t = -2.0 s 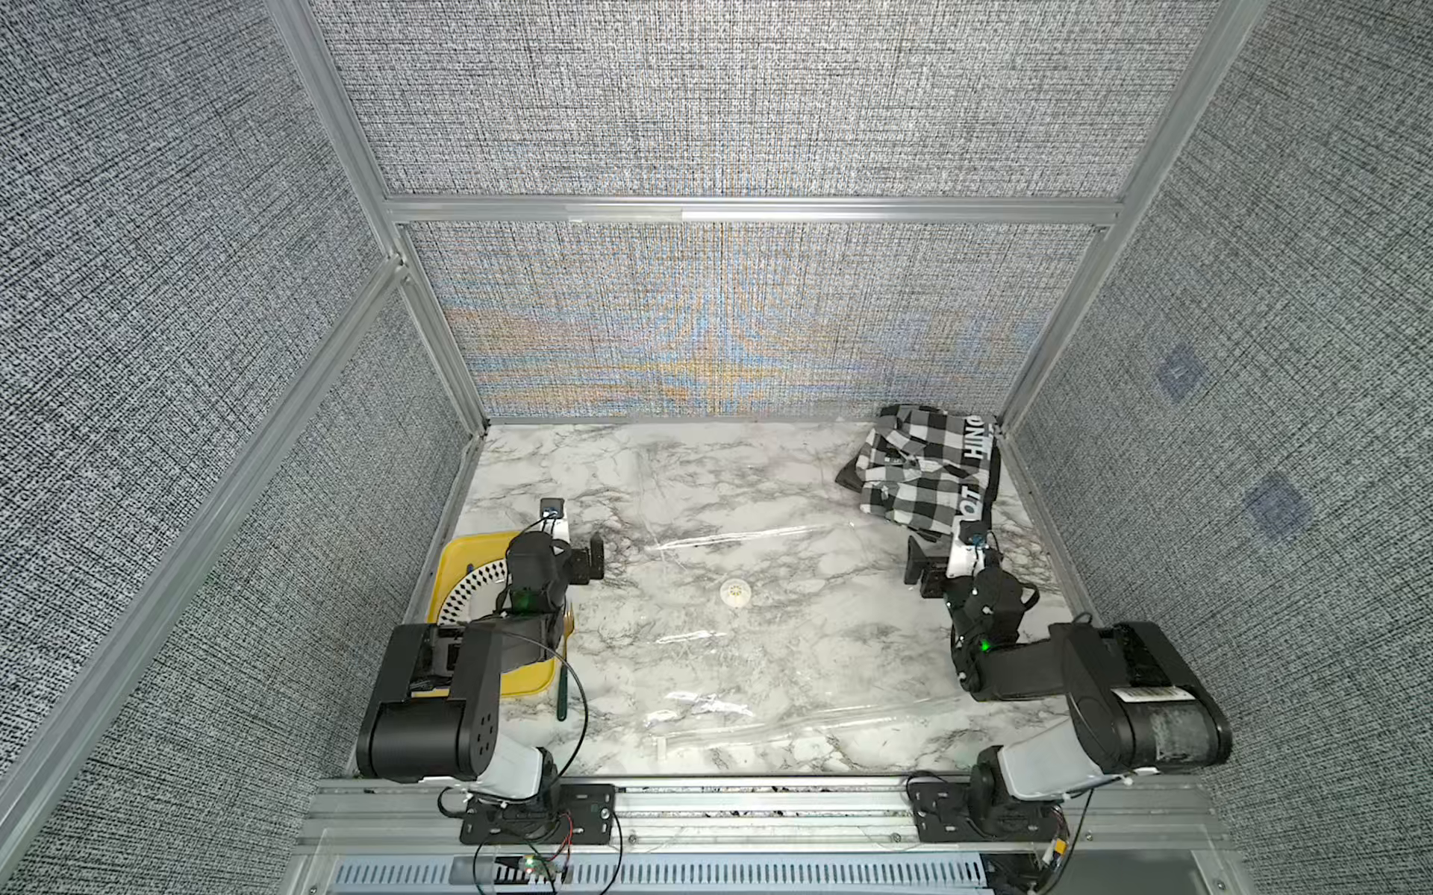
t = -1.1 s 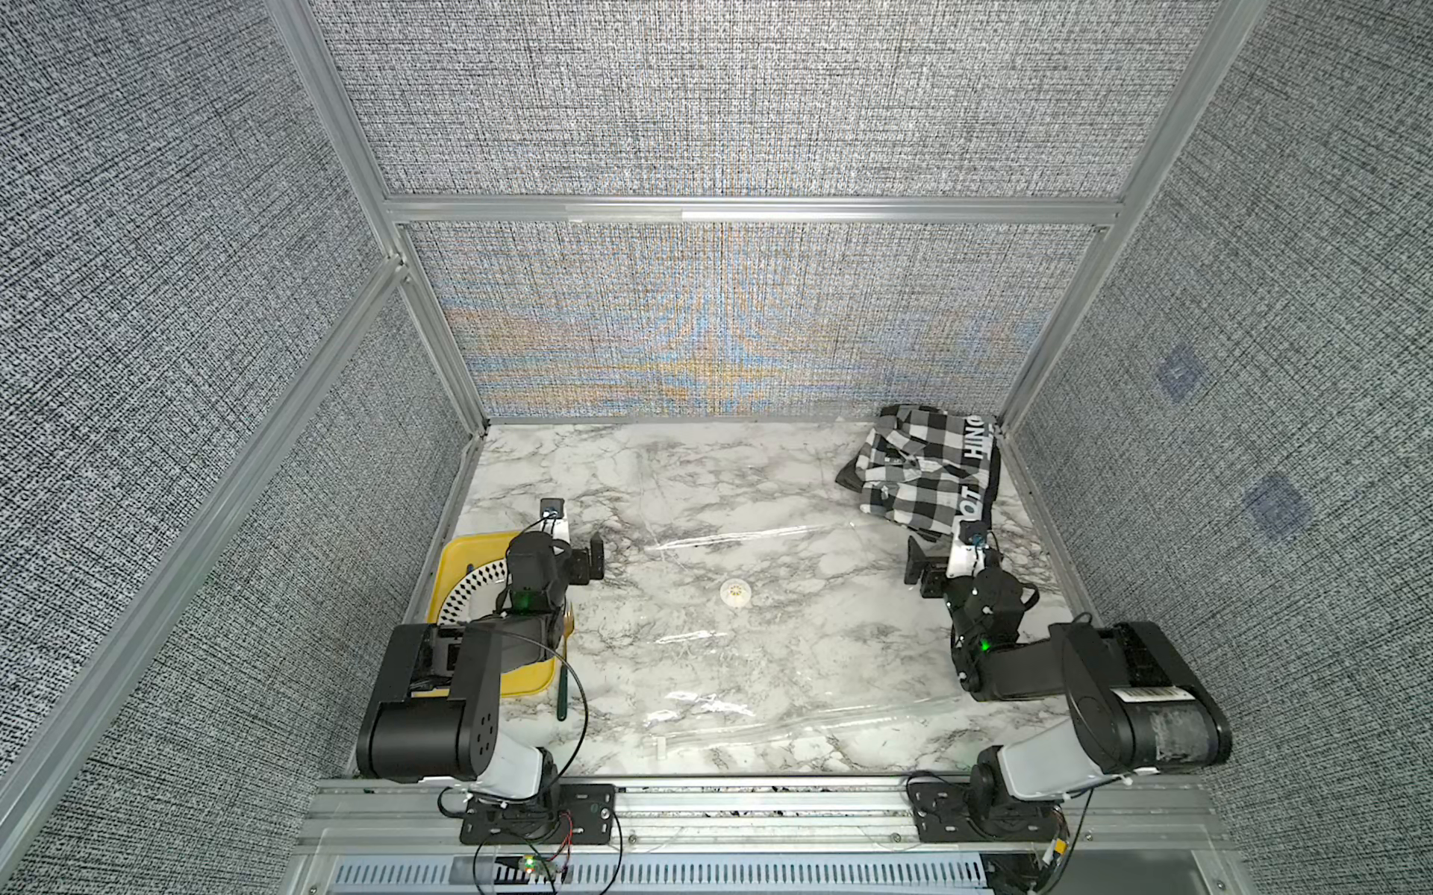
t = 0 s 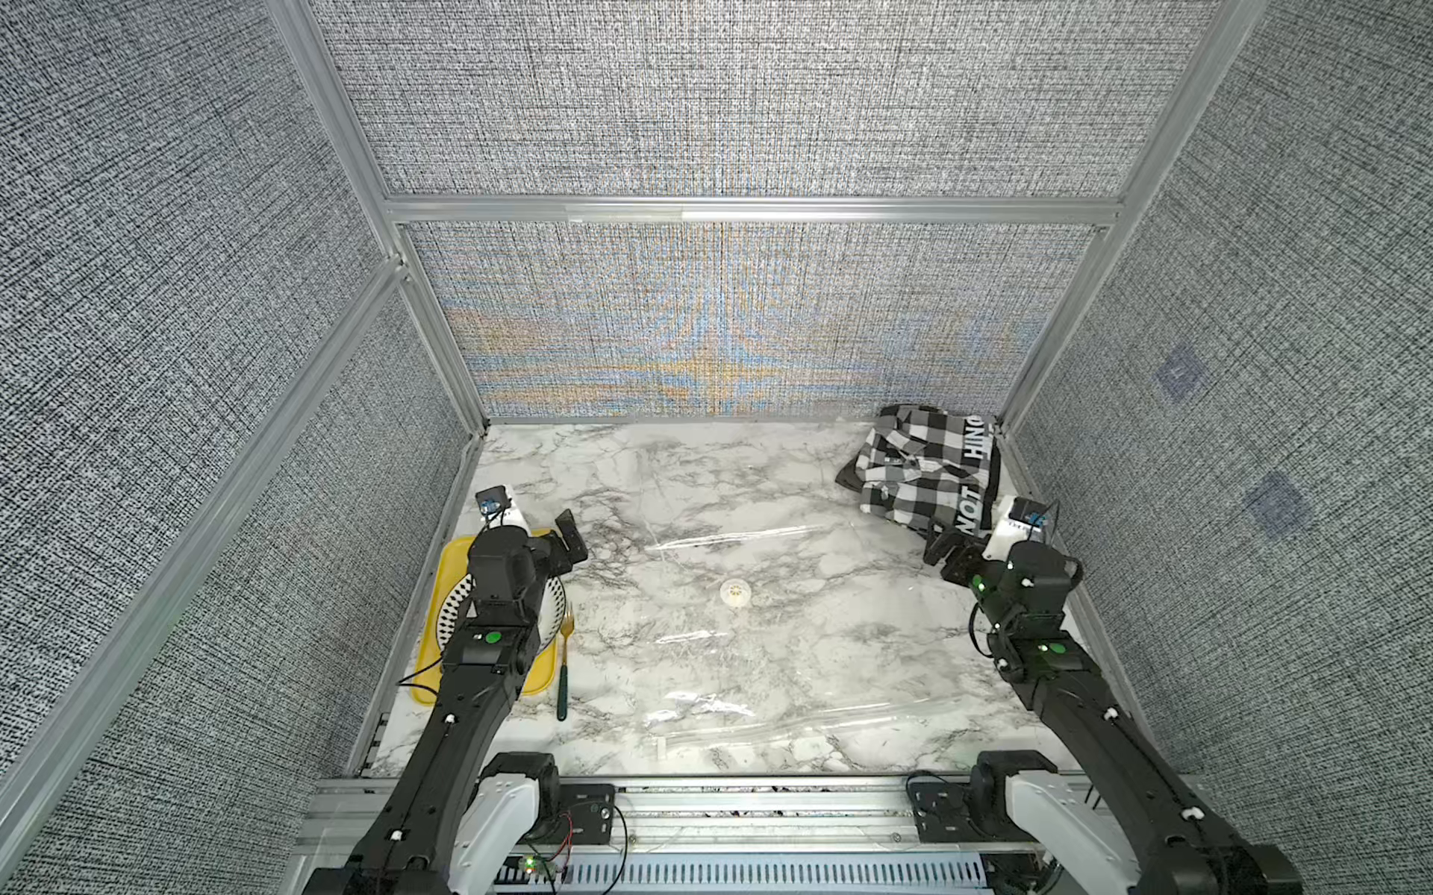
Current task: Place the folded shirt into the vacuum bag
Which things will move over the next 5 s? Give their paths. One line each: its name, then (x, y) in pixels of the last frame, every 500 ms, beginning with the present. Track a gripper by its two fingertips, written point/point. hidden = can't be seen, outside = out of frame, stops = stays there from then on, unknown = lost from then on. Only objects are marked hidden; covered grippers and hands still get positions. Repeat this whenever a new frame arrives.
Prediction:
clear plastic vacuum bag: (757, 620) (757, 620) (757, 620) (757, 620) (760, 616) (734, 564) (712, 559) (683, 555) (672, 539) (656, 519) (635, 503)
robot's left gripper: (509, 534)/(567, 514) (575, 517)/(626, 506) (618, 505)/(662, 491) (631, 511)/(668, 495) (660, 505)/(662, 504) (626, 449)/(627, 448) (585, 464)/(586, 464) (547, 469)/(548, 468) (528, 479)/(530, 478) (484, 503)/(485, 502) (441, 539)/(453, 525)
robot's right gripper: (933, 519)/(984, 537) (901, 527)/(944, 543) (875, 539)/(919, 555) (876, 543)/(922, 559) (876, 542)/(922, 558) (877, 541)/(922, 557) (869, 546)/(913, 561) (820, 582)/(849, 586) (818, 559)/(820, 559) (795, 458)/(796, 458) (767, 448)/(771, 449)

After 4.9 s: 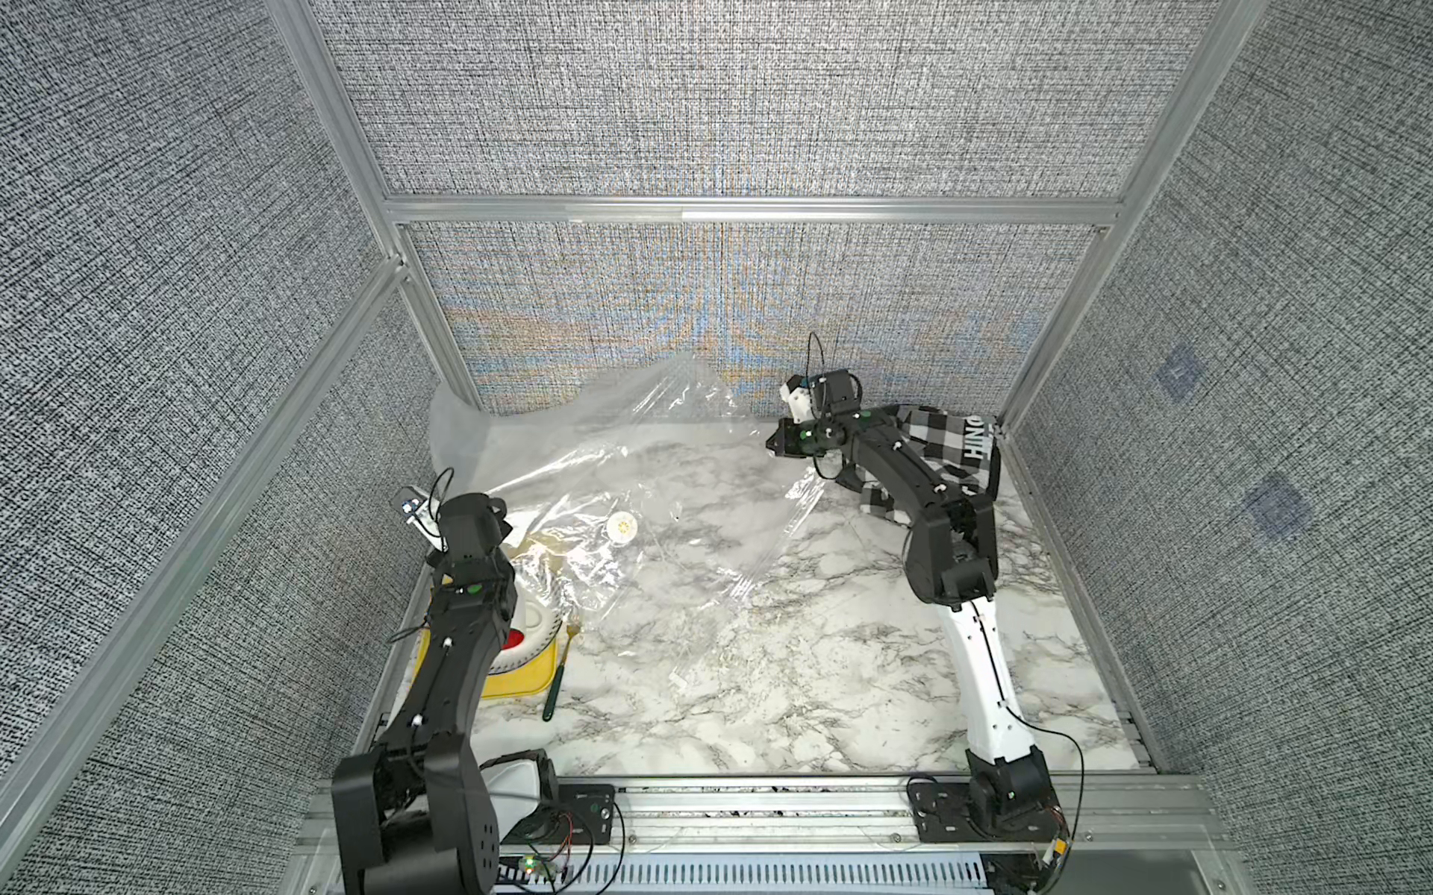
clear plastic vacuum bag: (631, 492) (649, 546) (642, 549) (638, 550) (638, 550) (638, 550) (638, 550) (637, 549) (631, 546) (617, 548) (606, 548)
robot's left gripper: (452, 520)/(453, 519) (423, 543)/(475, 498) (600, 525)/(662, 525) (714, 585)/(763, 619) (740, 589)/(777, 625) (743, 590)/(771, 619) (742, 588)/(763, 609) (742, 581)/(758, 597) (733, 561)/(749, 575) (705, 542)/(716, 549) (675, 544)/(688, 549)
robot's right gripper: (770, 443)/(771, 443) (769, 426)/(797, 432) (829, 478)/(865, 490) (874, 552)/(909, 572) (890, 550)/(923, 572) (890, 551)/(923, 574) (890, 551)/(922, 573) (889, 550)/(921, 572) (888, 550)/(920, 572) (883, 553)/(913, 575) (861, 561)/(890, 581)

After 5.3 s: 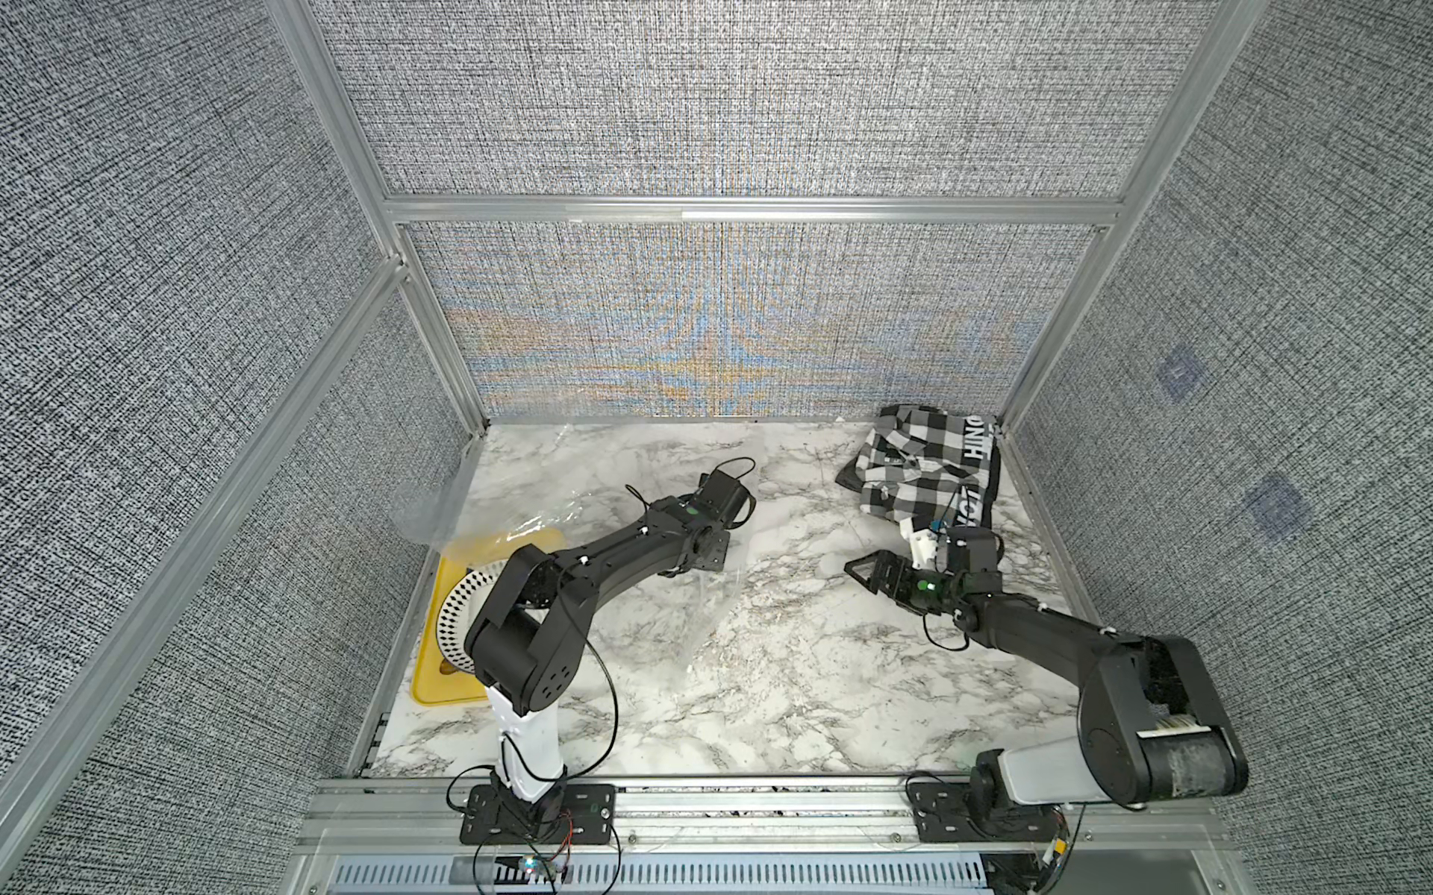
clear plastic vacuum bag: (600, 548) (600, 545) (600, 541) (600, 541) (600, 541) (598, 539) (598, 538) (600, 538) (600, 521) (595, 510) (592, 509)
robot's left gripper: (687, 548)/(701, 551) (715, 547)/(717, 547) (726, 518)/(727, 519) (720, 518)/(721, 519) (737, 530)/(739, 530) (721, 519)/(722, 519) (713, 531)/(734, 536) (732, 529)/(734, 529) (707, 466)/(709, 467) (680, 449)/(681, 450) (697, 470)/(698, 471)
robot's right gripper: (845, 567)/(875, 583) (822, 575)/(854, 586) (761, 543)/(792, 549) (735, 536)/(765, 541) (753, 541)/(777, 547) (766, 557)/(767, 557) (751, 541)/(752, 542) (756, 545)/(757, 545) (773, 537)/(774, 538) (782, 520)/(783, 521) (795, 499)/(820, 505)

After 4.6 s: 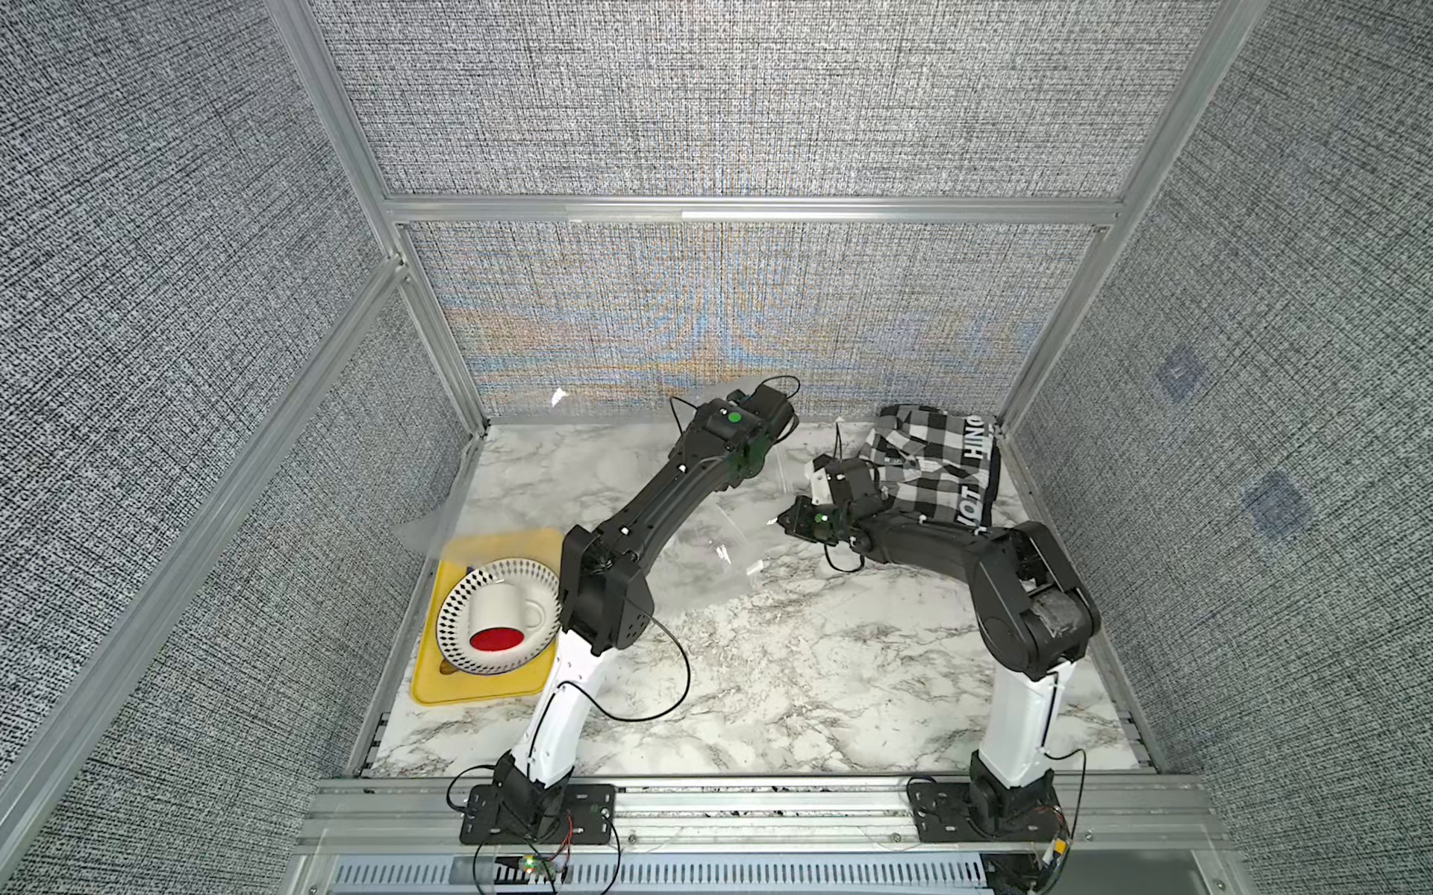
black and white plaid shirt: (925, 468) (925, 468) (925, 468) (925, 468) (928, 469) (914, 488) (898, 502) (893, 506) (893, 507) (892, 517) (889, 532)
robot's left gripper: (683, 456)/(684, 457) (699, 470)/(700, 471) (704, 473)/(705, 474) (705, 472)/(706, 473) (705, 473)/(706, 473) (704, 478)/(705, 478) (702, 484)/(703, 485) stops
robot's right gripper: (778, 518)/(780, 518) (805, 495)/(835, 501) (855, 494)/(893, 496) (858, 508)/(894, 503) (886, 497)/(887, 497) (893, 481)/(895, 481) (838, 518)/(873, 518) (933, 550)/(973, 572) (921, 570)/(938, 585) (908, 585)/(909, 586) (877, 609)/(884, 613)

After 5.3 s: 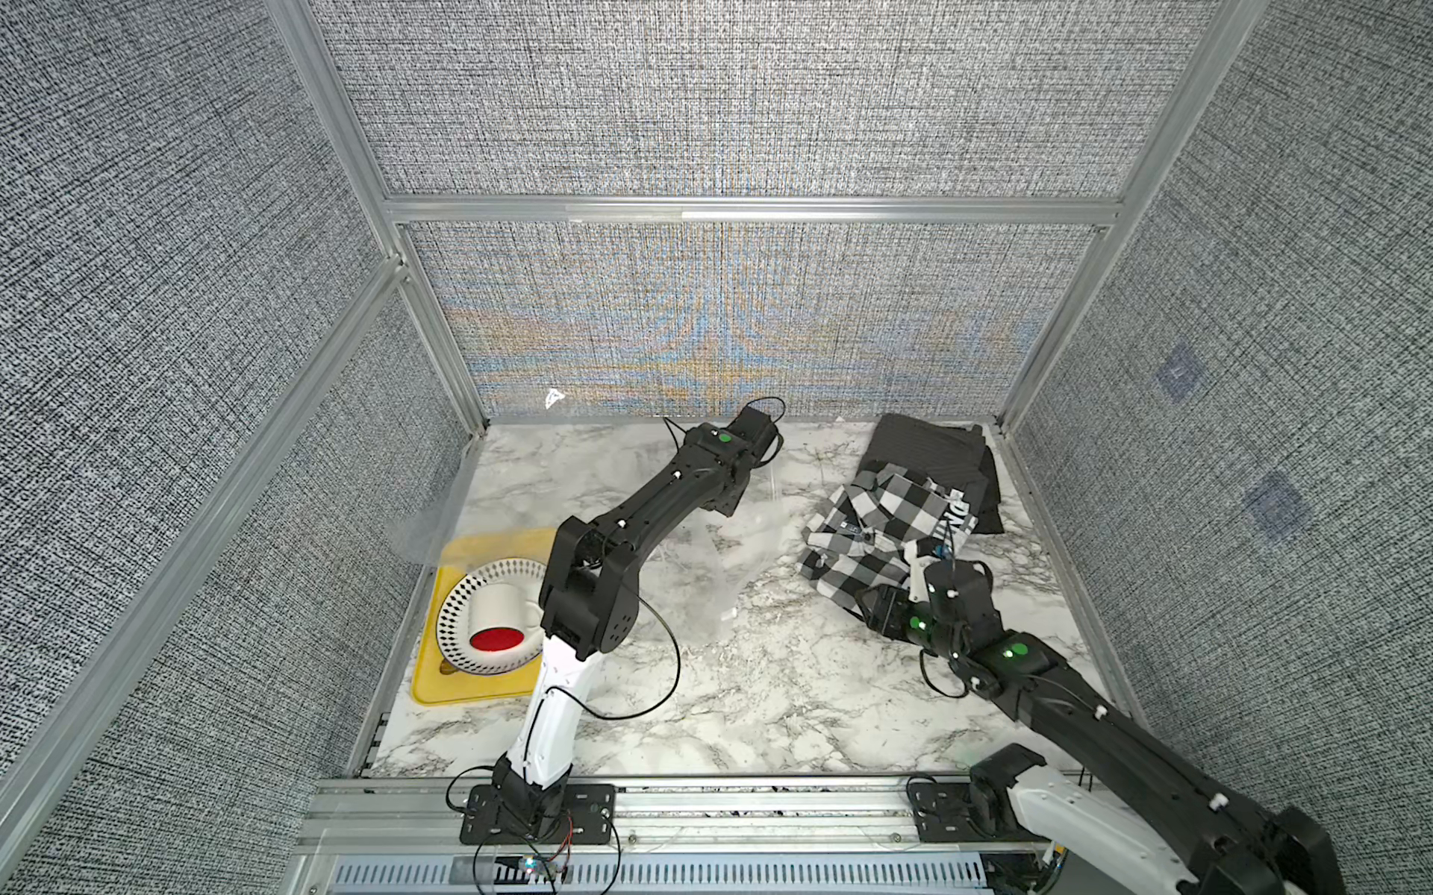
black and white plaid shirt: (887, 541) (891, 547) (896, 547) (897, 546) (891, 547) (873, 544) (842, 526) (803, 535) (799, 537) (793, 534) (785, 534)
robot's left gripper: (697, 493)/(698, 493) (689, 494)/(690, 494) (688, 496)/(689, 497) (698, 504)/(699, 505) (727, 513)/(728, 513) (737, 519)/(738, 519) (735, 523)/(736, 523) (731, 518)/(732, 518) (733, 507)/(734, 507) (738, 495)/(739, 495) (752, 492)/(753, 492)
robot's right gripper: (856, 596)/(883, 603) (788, 562)/(821, 551) (801, 580)/(835, 562) (811, 562)/(826, 557) (844, 554)/(848, 553) (828, 516)/(831, 517) (811, 485)/(812, 487) (768, 489)/(769, 492) (758, 493)/(760, 495) (764, 488)/(784, 505) (739, 495)/(751, 506)

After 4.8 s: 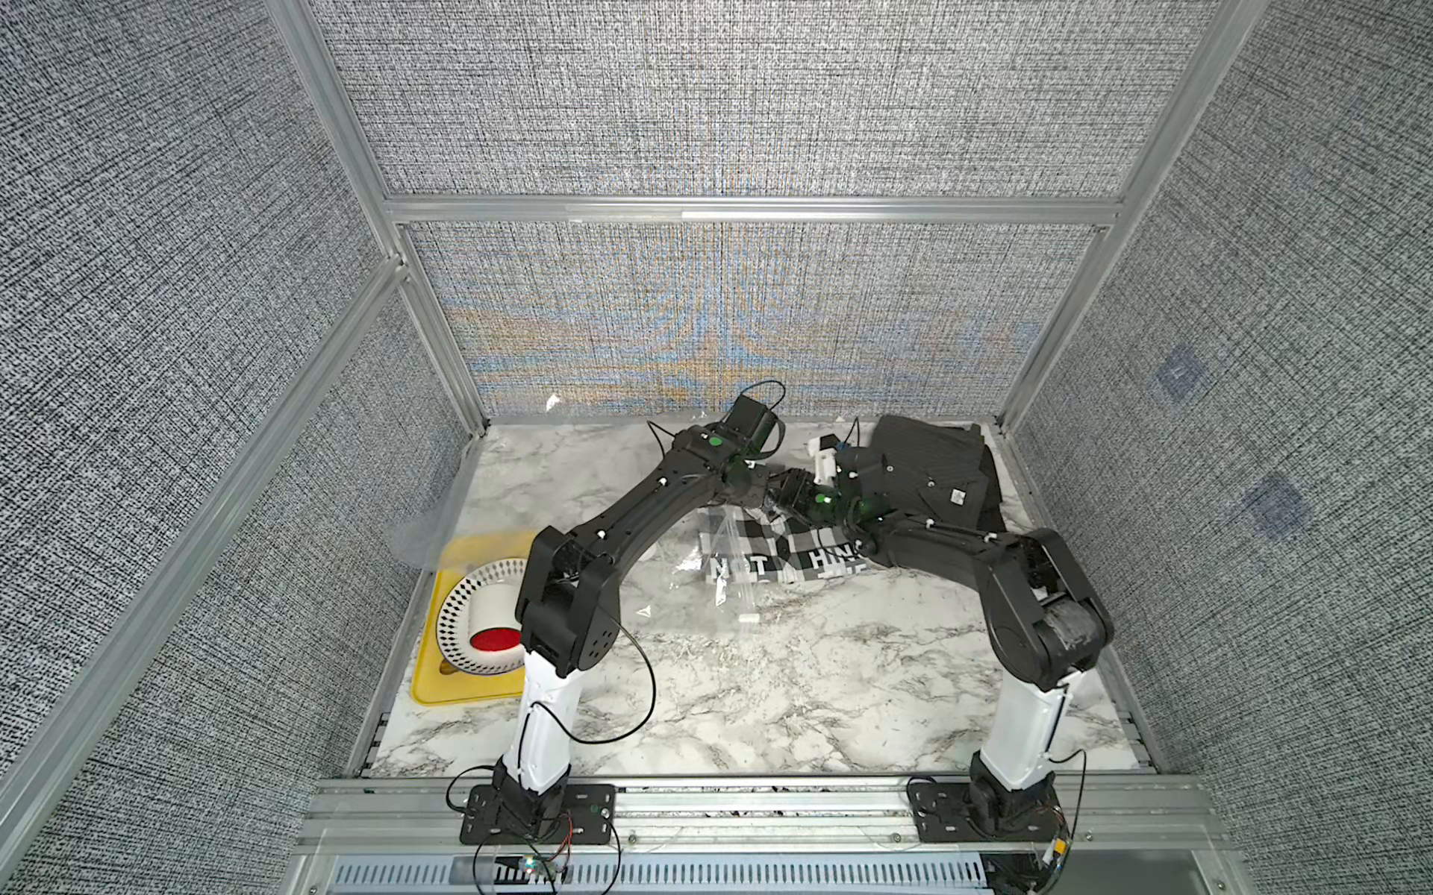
clear plastic vacuum bag: (587, 521) (587, 523) (587, 524) (584, 524) (584, 524) (582, 524) (586, 527) (594, 534) (601, 537) (607, 540) (613, 542)
robot's left gripper: (742, 490)/(743, 490) (750, 498)/(751, 498) (736, 497)/(737, 498) (732, 497)/(733, 497) (723, 491)/(724, 492) (720, 493)/(722, 493) (739, 491)/(740, 491) (747, 510)/(748, 510) (759, 509)/(761, 509) (759, 503)/(760, 503) (777, 486)/(778, 486)
robot's right gripper: (760, 482)/(774, 494) (736, 509)/(745, 517) (735, 522)/(747, 523) (719, 566)/(738, 558) (707, 584)/(736, 563) (714, 575)/(734, 559) (740, 558)/(743, 557) (735, 519)/(737, 519) (704, 547)/(706, 548) (729, 526)/(753, 531) (734, 504)/(762, 501)

